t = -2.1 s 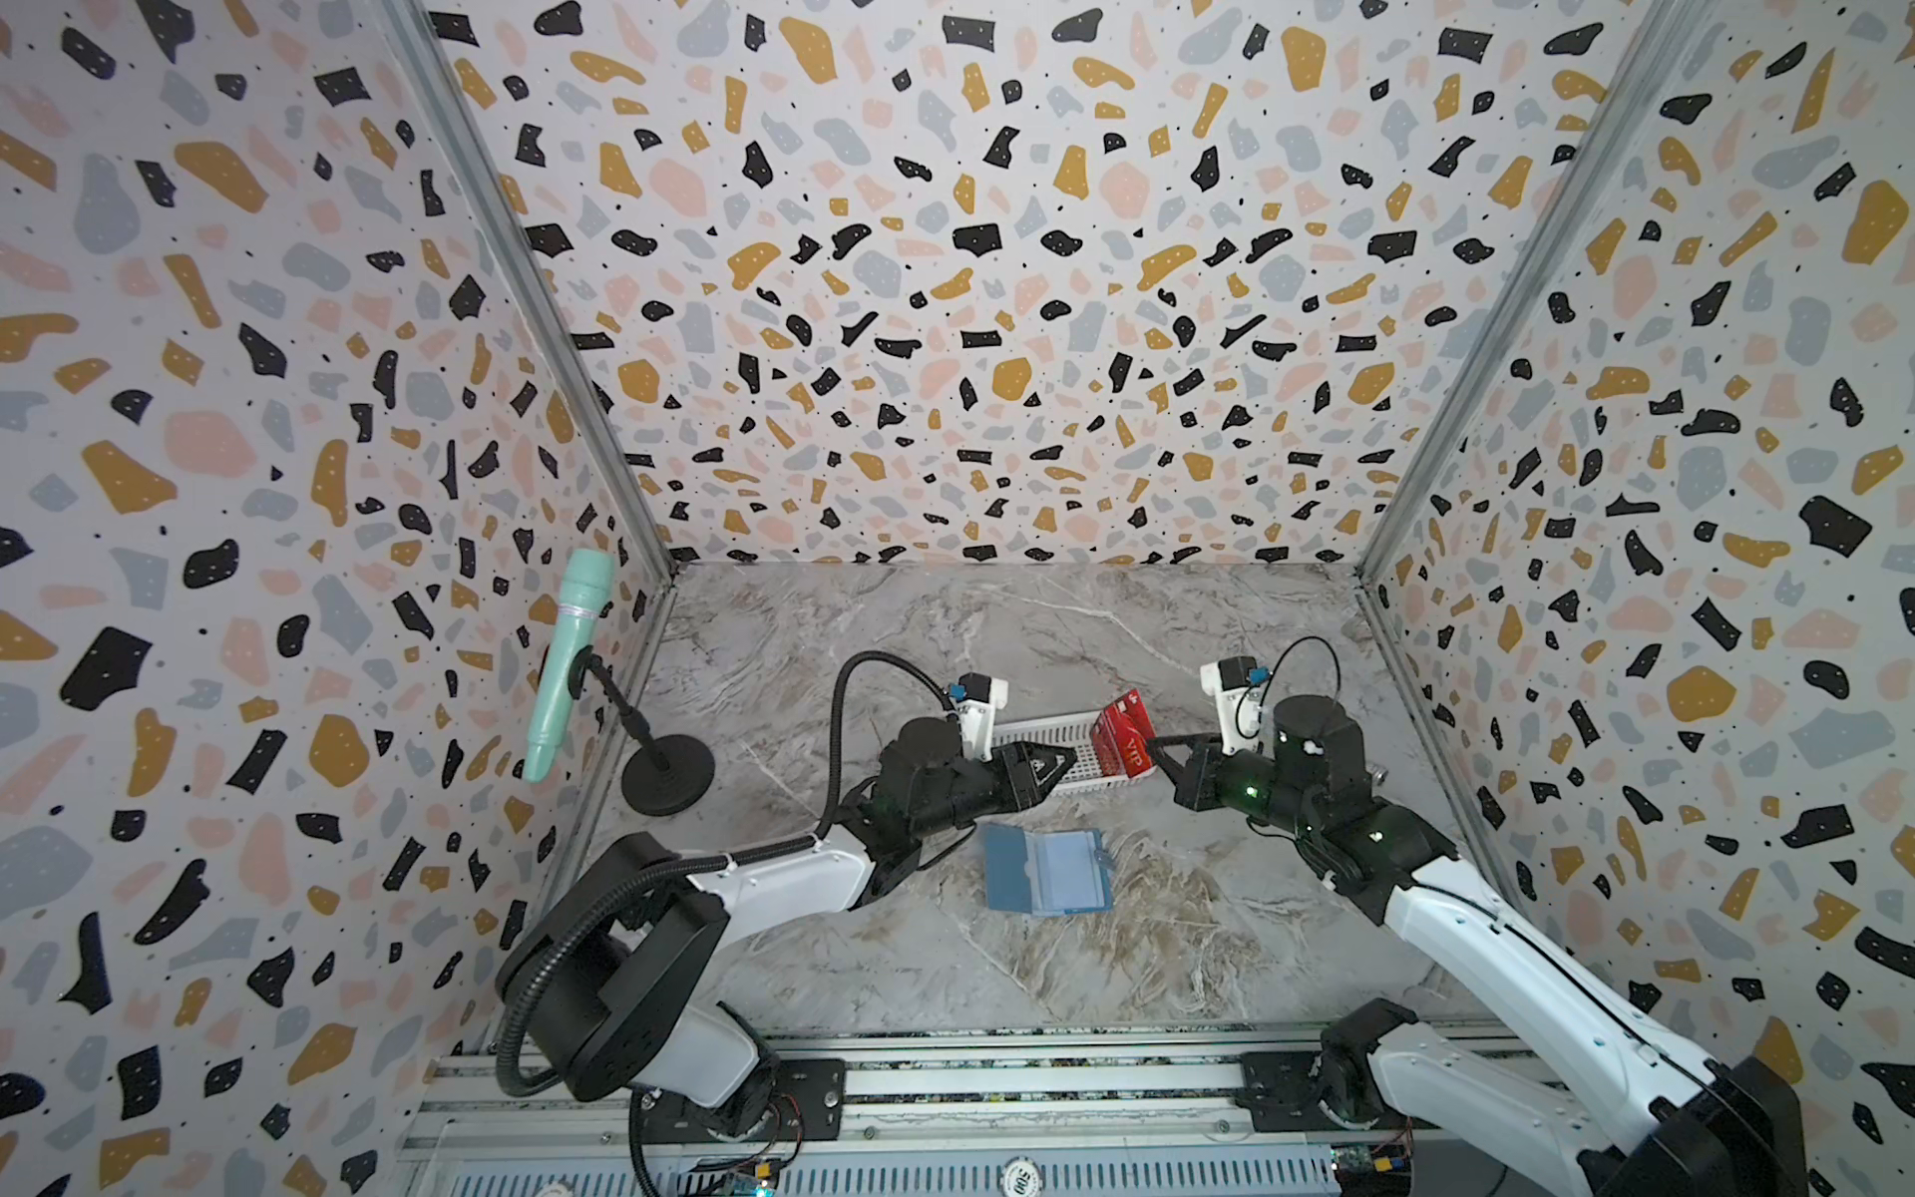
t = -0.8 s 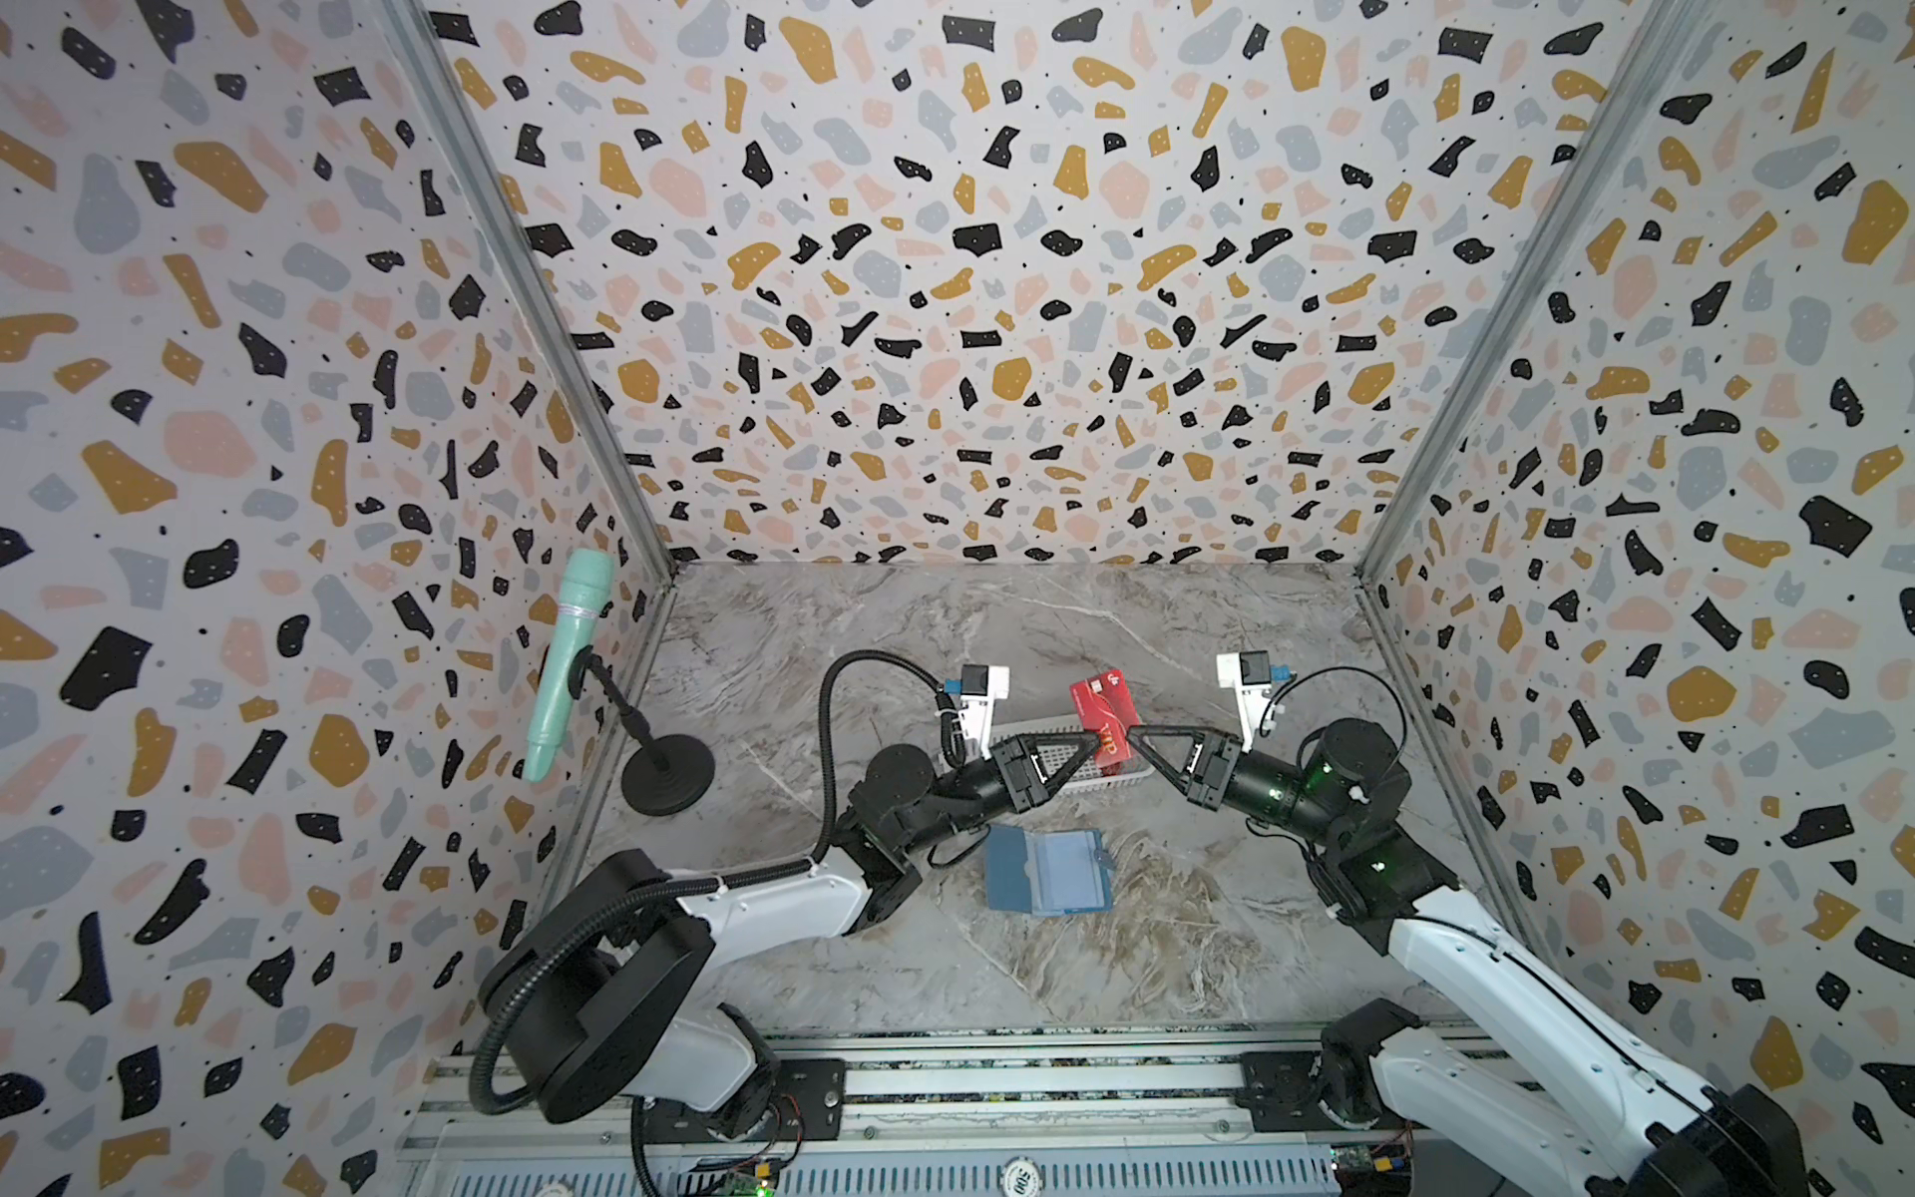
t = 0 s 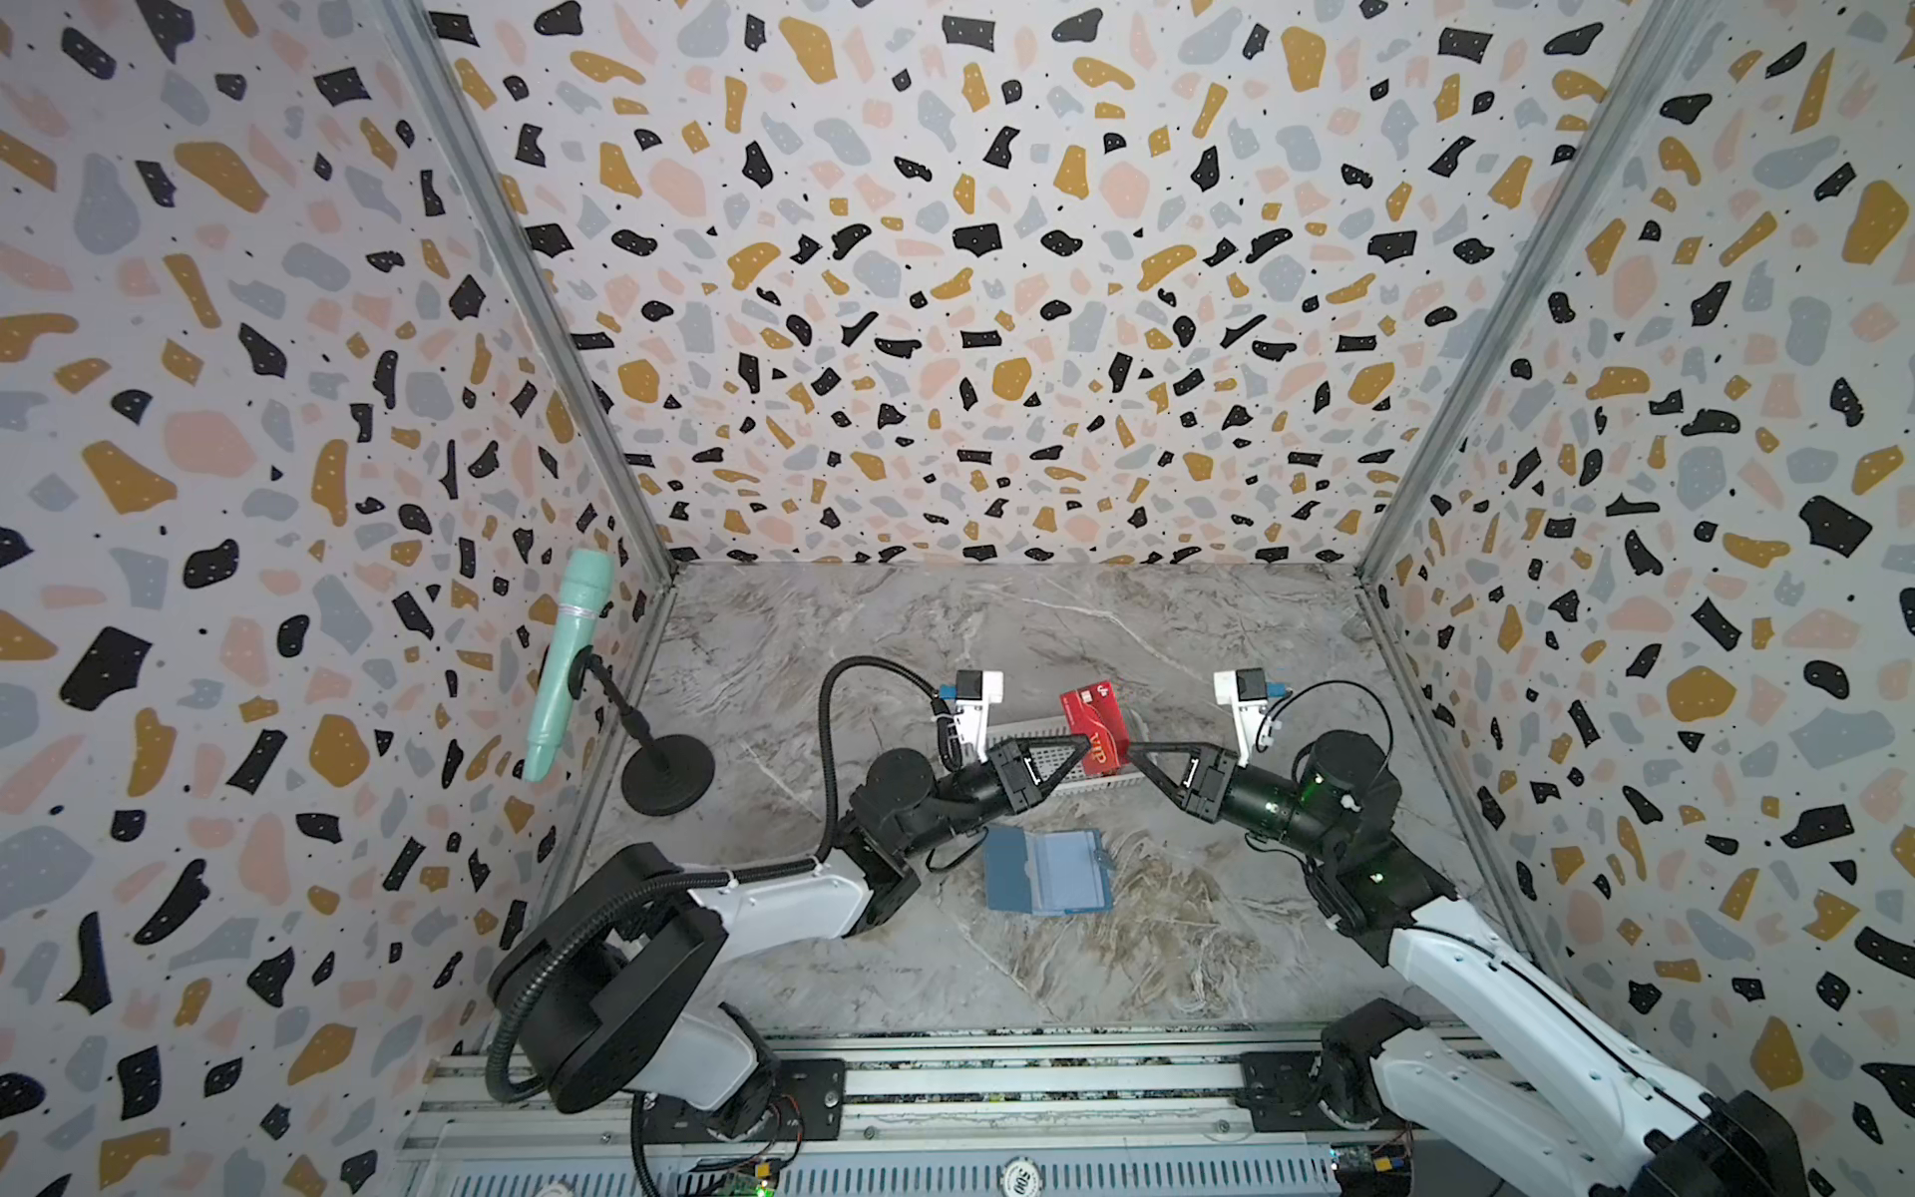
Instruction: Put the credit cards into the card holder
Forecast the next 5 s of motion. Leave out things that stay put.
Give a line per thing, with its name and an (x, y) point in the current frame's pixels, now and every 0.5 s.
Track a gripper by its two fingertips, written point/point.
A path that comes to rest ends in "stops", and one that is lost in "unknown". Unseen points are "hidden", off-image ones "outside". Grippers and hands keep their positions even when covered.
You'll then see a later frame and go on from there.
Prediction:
red credit card: (1098, 727) (1056, 800) (1039, 850) (1030, 861) stops
robot's left gripper: (1085, 741)/(1085, 741) (1044, 814)/(1044, 814) (1030, 861)/(1030, 861) (1023, 870)/(1023, 870) (1018, 874)/(1018, 874) (1021, 877)/(1021, 877) (1023, 876)/(1023, 876) (1015, 877)/(1023, 872) (999, 870)/(1017, 865) (1004, 872)/(1022, 866) (1016, 876)/(1034, 871)
robot's right gripper: (1133, 751)/(1137, 752) (1096, 836)/(1109, 835) (1105, 886)/(1120, 886) (1101, 888)/(1110, 888) stops

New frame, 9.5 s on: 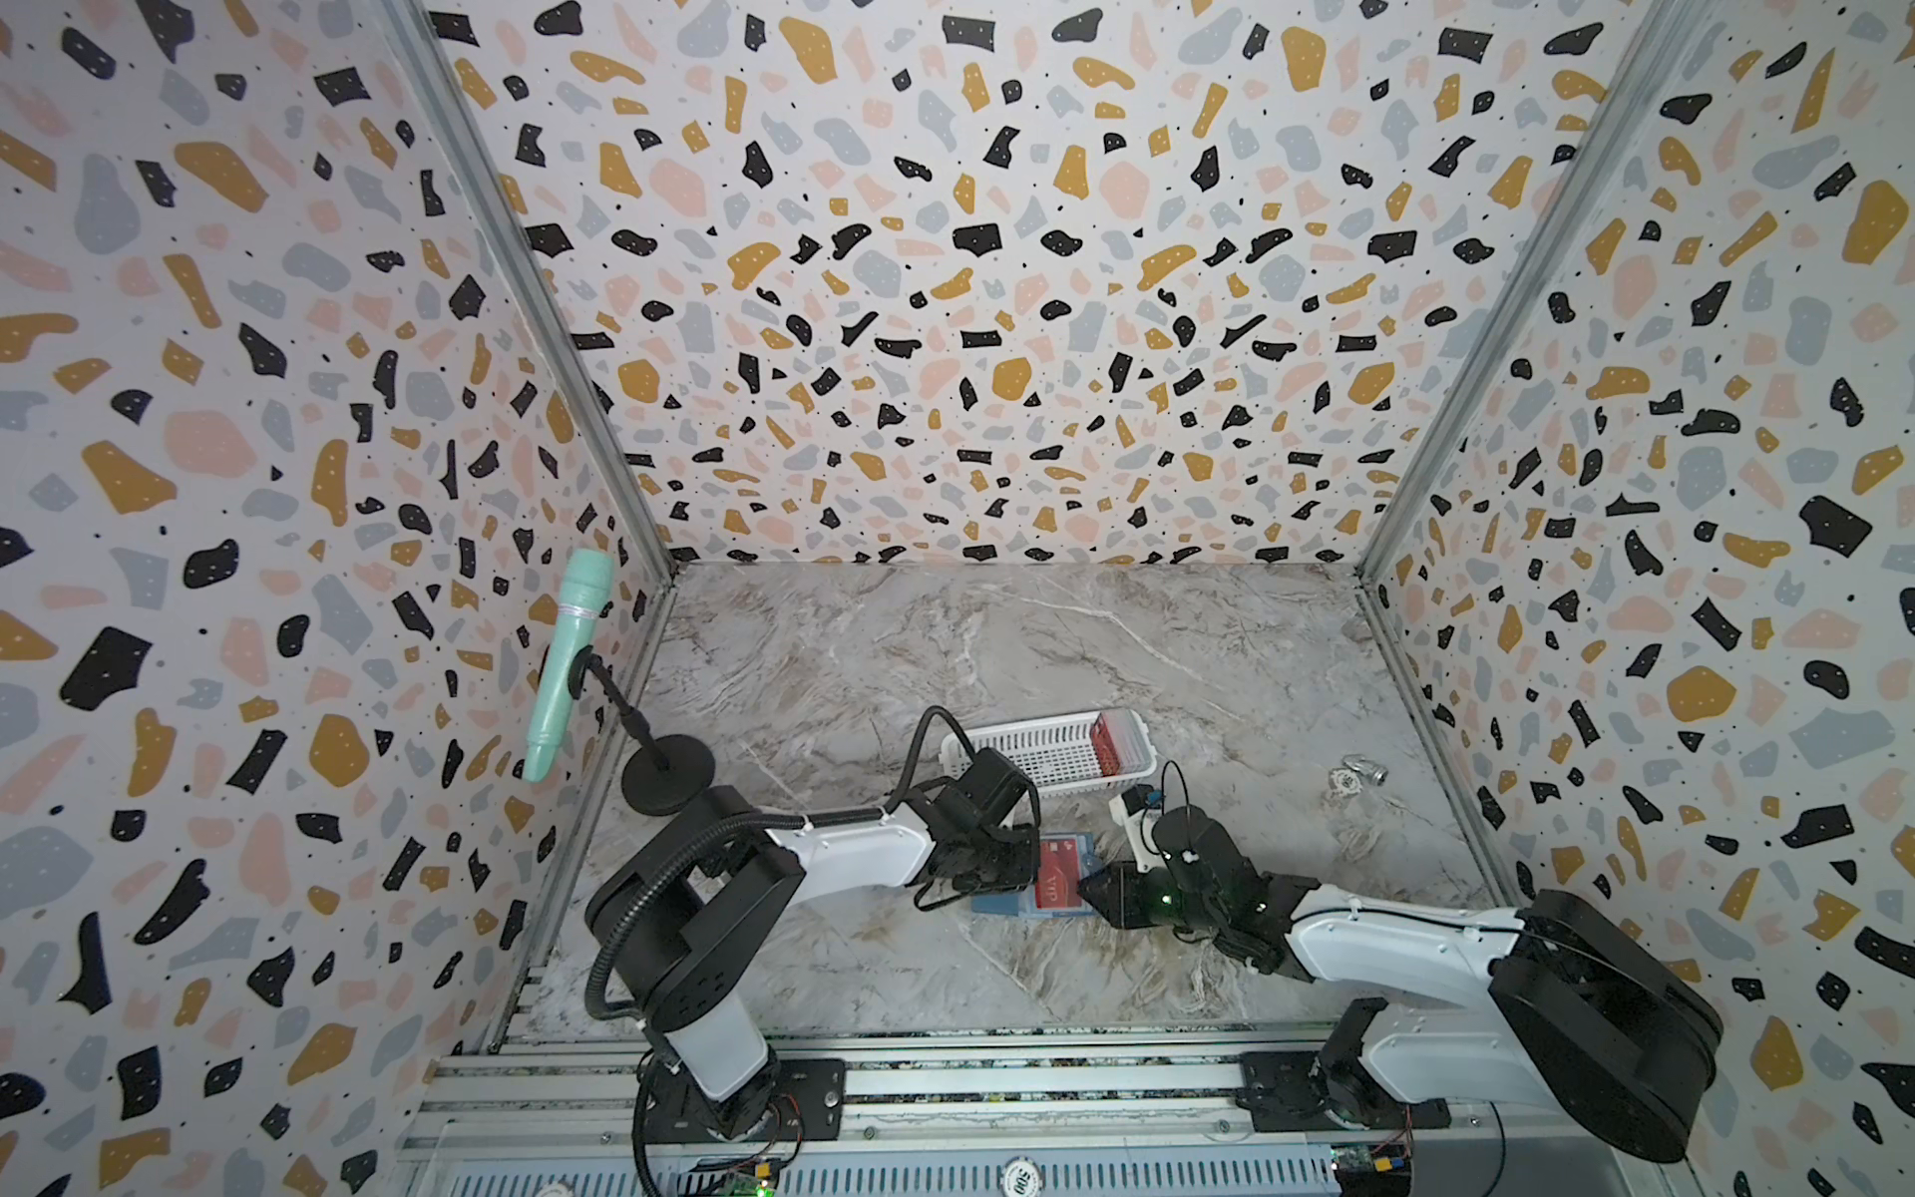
red credit card: (1056, 871) (1056, 871) (1056, 871) (1054, 869) (1053, 868) hidden hidden (1008, 871) stops
robot's left gripper: (1033, 876)/(1036, 876) (1034, 878)/(1035, 878) (1034, 878)/(1035, 878) (1036, 878)/(1038, 878) (1025, 841)/(1035, 839) (973, 822)/(989, 818) (979, 808)/(996, 804) (1021, 748)/(1037, 746) (1062, 741)/(1076, 740) (1068, 759)/(1081, 759) (1070, 760)/(1079, 760)
robot's right gripper: (1078, 883)/(1087, 883) (1074, 887)/(1086, 887) (1072, 889)/(1081, 890) (1071, 886)/(1079, 886) (1049, 868)/(1060, 867) (1000, 862)/(1019, 858) (1016, 850)/(1035, 846) (1103, 785)/(1139, 783) (1108, 734)/(1161, 727) stops

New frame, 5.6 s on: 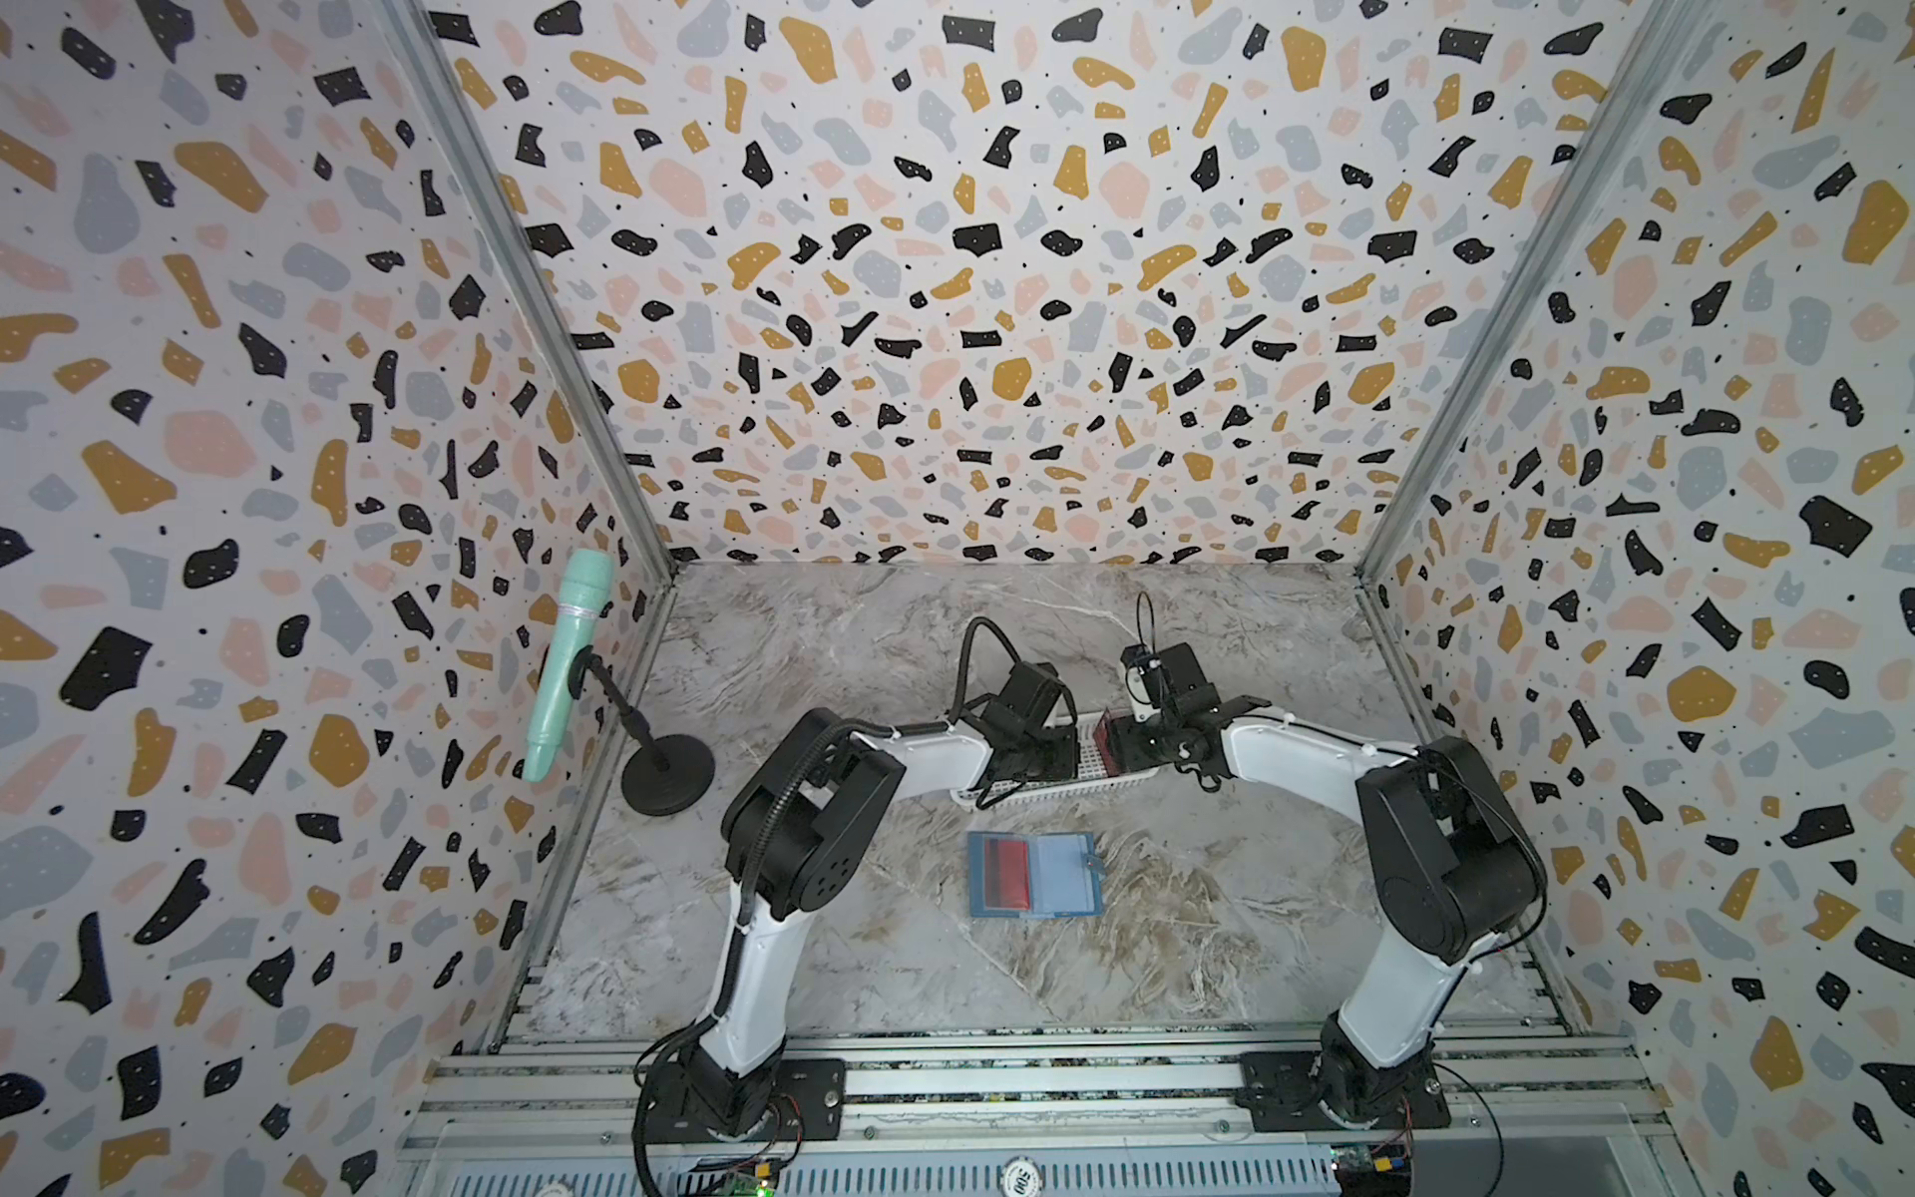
red credit card: (1104, 745) (1107, 742) (1110, 739) (1116, 739) (1116, 739) (1116, 739) (1122, 730) (1140, 723) (1131, 729) (1116, 740) (1103, 752)
robot's left gripper: (1071, 760)/(1079, 760) (1082, 759)/(1097, 758) (1096, 759)/(1114, 759) (1102, 757)/(1119, 756) (1103, 756)/(1120, 756) (1103, 756)/(1120, 756) (1103, 756)/(1120, 756) (1090, 754)/(1110, 754) stops
robot's right gripper: (1113, 737)/(1155, 730) (1112, 735)/(1150, 729) (1114, 735)/(1151, 728) (1115, 726)/(1154, 720) (1124, 726)/(1141, 723) (1132, 730)/(1132, 730) (1141, 719)/(1142, 719) (1159, 713)/(1159, 713) (1152, 747)/(1153, 747) (1137, 755)/(1137, 755) (1134, 760)/(1139, 760)

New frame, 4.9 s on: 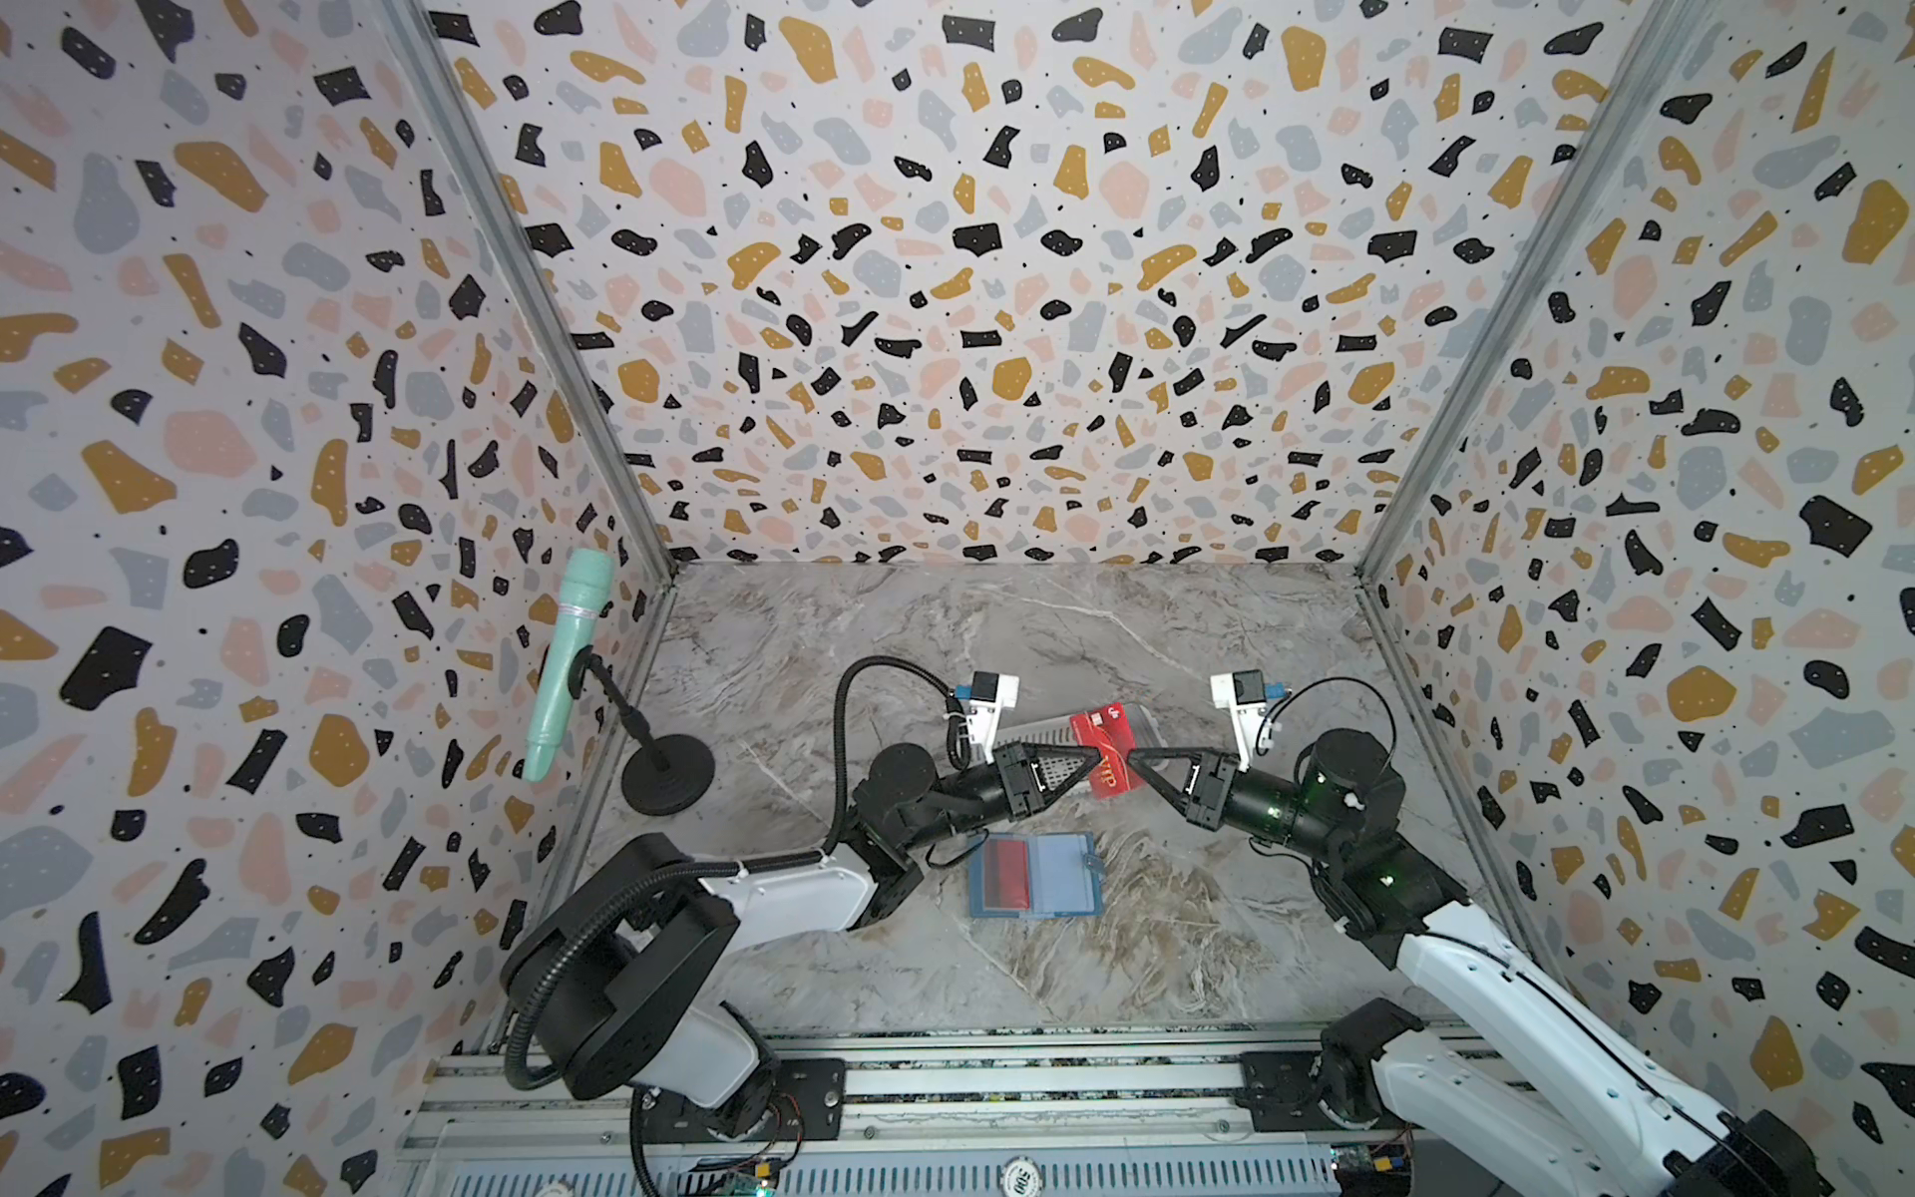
red credit card: (1104, 748) (1098, 766) (1047, 835) (1020, 871) stops
robot's left gripper: (1098, 757)/(1099, 757) (1088, 771)/(1088, 771) (1039, 839)/(1039, 839) (1014, 875)/(1014, 875) (1010, 869)/(1010, 869) (1014, 870)/(1014, 870) (1014, 872)/(1014, 872) (1009, 874)/(1009, 874) (1013, 875)/(1013, 875) (1017, 873)/(1017, 873) (996, 864)/(1011, 859)
robot's right gripper: (1135, 757)/(1137, 757) (1114, 792)/(1126, 792) (1096, 866)/(1113, 865) (1093, 895)/(1102, 895) stops

